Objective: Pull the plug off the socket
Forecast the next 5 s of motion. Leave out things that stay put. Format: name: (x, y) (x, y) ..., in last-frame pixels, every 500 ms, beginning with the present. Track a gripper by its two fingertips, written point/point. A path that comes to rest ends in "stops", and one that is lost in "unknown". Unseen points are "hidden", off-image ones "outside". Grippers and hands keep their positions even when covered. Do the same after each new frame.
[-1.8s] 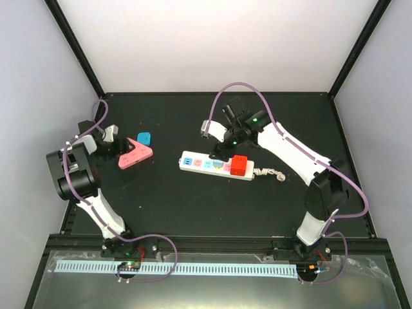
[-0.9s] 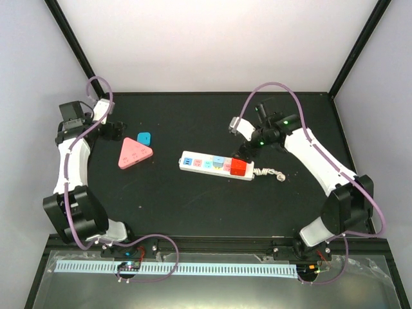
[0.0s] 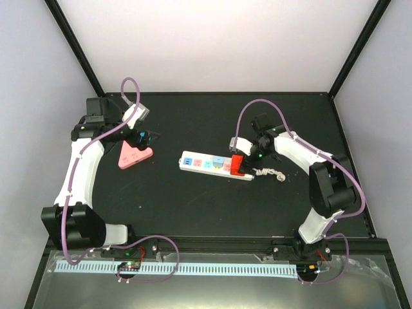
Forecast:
white power strip: (217, 166) (216, 167) (210, 174) (207, 177) (205, 179) (204, 180) (203, 180) (202, 179) stops
small light blue plug: (218, 162) (217, 163) (210, 171) (208, 173) (206, 175) (205, 176) (205, 175) (207, 173) (202, 166) (185, 166) hidden
red cube plug: (239, 165) (238, 167) (231, 173) (229, 175) (227, 177) (226, 177) (225, 177) stops
left gripper: (153, 144)/(160, 135) (170, 172)/(178, 164) (181, 191)/(184, 179) (191, 188)/(194, 175) (202, 184)/(203, 171) (205, 181)/(206, 171) (205, 180)/(206, 171) (207, 177)/(207, 168) (202, 172)/(202, 162) (183, 172)/(182, 163) (163, 180)/(163, 171)
right gripper: (239, 166)/(240, 173) (236, 166)/(236, 173) (231, 172)/(230, 180) (229, 173)/(228, 181) (227, 175)/(226, 183) (225, 175)/(225, 183) (225, 175)/(224, 183) (223, 174)/(223, 182) stops

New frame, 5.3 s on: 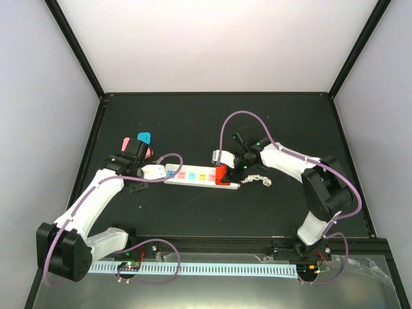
left gripper: (149, 187)/(148, 178) (136, 184)/(135, 174) (134, 177)/(132, 168) (137, 177)/(134, 166) (141, 178)/(137, 165) (149, 170)/(150, 159) (163, 154)/(171, 147) (187, 158)/(197, 153) (214, 177)/(215, 165) (220, 184)/(221, 168) (223, 183)/(224, 168)
right gripper: (222, 173)/(221, 181) (222, 173)/(221, 181) (222, 173)/(221, 181) (224, 171)/(222, 182) (225, 170)/(223, 183) (223, 171)/(230, 181) (228, 164)/(243, 171) (236, 161)/(249, 169) (238, 164)/(245, 172) (235, 169)/(242, 177) (233, 172)/(239, 180)

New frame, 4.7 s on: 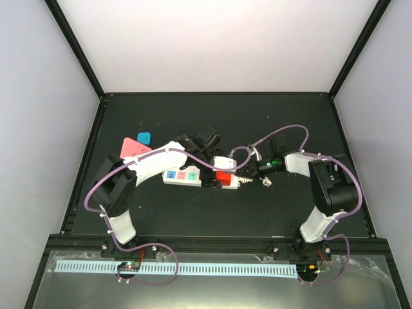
red cube plug: (223, 175) (223, 175) (223, 175) (223, 176) (223, 177) (222, 178) (222, 178) (221, 175) (221, 174) (222, 172) (225, 166)
left gripper: (221, 186)/(223, 169) (223, 182)/(224, 168) (224, 182)/(225, 169) (225, 181)/(225, 169) (225, 181)/(225, 170) (224, 183)/(225, 171) (224, 182)/(224, 171) (223, 180)/(223, 168) (222, 180)/(222, 168) (223, 177)/(223, 165) (227, 170)/(226, 159)
right gripper: (234, 171)/(241, 178) (232, 173)/(239, 180) (232, 173)/(238, 180) (232, 173)/(238, 179) (232, 173)/(238, 178) (231, 173)/(238, 178) (231, 172)/(236, 179) (230, 171)/(231, 180) (228, 171)/(229, 179) stops

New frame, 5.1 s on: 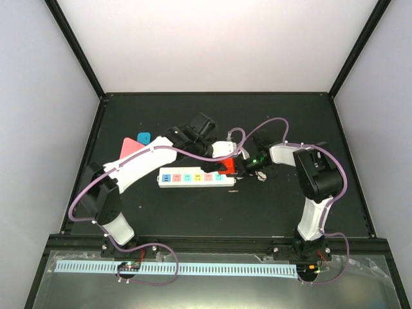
red cube plug: (226, 165) (192, 174) (157, 183) (127, 196) (128, 195) (129, 192) (132, 190) stops
left gripper: (227, 169)/(226, 158) (194, 179)/(192, 167) (160, 189)/(158, 176) (126, 204)/(125, 189) (127, 203)/(127, 188) (129, 201)/(128, 184) (136, 199)/(135, 181) (153, 187)/(158, 179) (160, 184)/(169, 175) stops
right gripper: (228, 170)/(227, 176) (230, 168)/(232, 174) (231, 166)/(236, 172) (232, 165)/(237, 172) (232, 165)/(237, 172) (232, 165)/(238, 172) (232, 165)/(238, 172) (227, 167)/(239, 172) (218, 171)/(235, 177) (205, 177)/(222, 182) (203, 181)/(218, 184)

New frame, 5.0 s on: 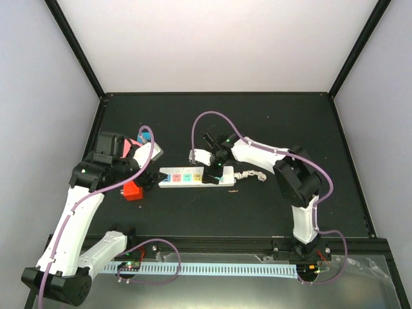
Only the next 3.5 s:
white power strip: (196, 176) (196, 176) (225, 166) (258, 154) (292, 142) (306, 144) (315, 146) (321, 147)
left gripper: (157, 183)/(167, 175) (157, 183)/(167, 175) (157, 183)/(168, 174) (157, 181)/(168, 173) (156, 180)/(167, 171) (155, 170)/(165, 161) (153, 158)/(161, 149) (149, 149)/(156, 140)
right gripper: (203, 181)/(218, 183) (205, 185)/(218, 185) (230, 173)/(241, 175) (259, 159)/(267, 164) (288, 145)/(294, 153) (298, 137)/(304, 147) (302, 130)/(308, 141) (304, 124)/(310, 136)

